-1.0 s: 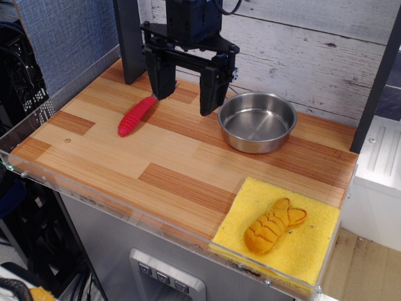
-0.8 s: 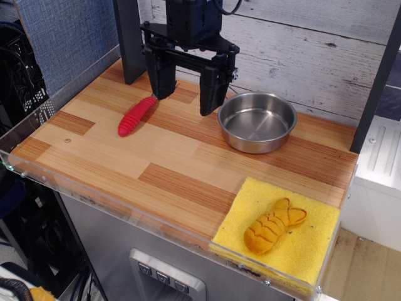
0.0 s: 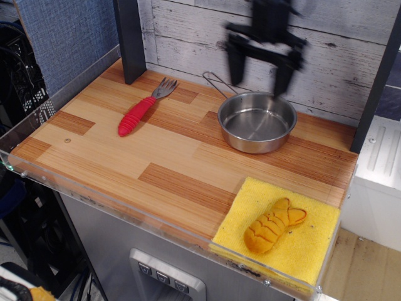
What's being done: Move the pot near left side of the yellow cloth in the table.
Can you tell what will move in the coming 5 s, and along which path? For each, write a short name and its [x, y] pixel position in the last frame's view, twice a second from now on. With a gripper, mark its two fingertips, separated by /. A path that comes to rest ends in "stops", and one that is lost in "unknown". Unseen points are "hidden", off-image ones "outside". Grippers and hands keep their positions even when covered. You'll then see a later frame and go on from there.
small steel pot with wire handle: [256, 122] [256, 122] [256, 122] [257, 122] [242, 116] [210, 101] [150, 120] [147, 158] [145, 159] [143, 164] [143, 165]
black robot gripper: [236, 84]/[277, 97] [267, 126]/[306, 151] [254, 137]/[291, 163] [264, 143]/[284, 162] [261, 136]/[272, 146] [236, 116]/[246, 122] [178, 139]/[189, 145] [169, 178]/[179, 184] [168, 184]/[177, 191] [157, 174]/[184, 189] [140, 130]/[185, 150]

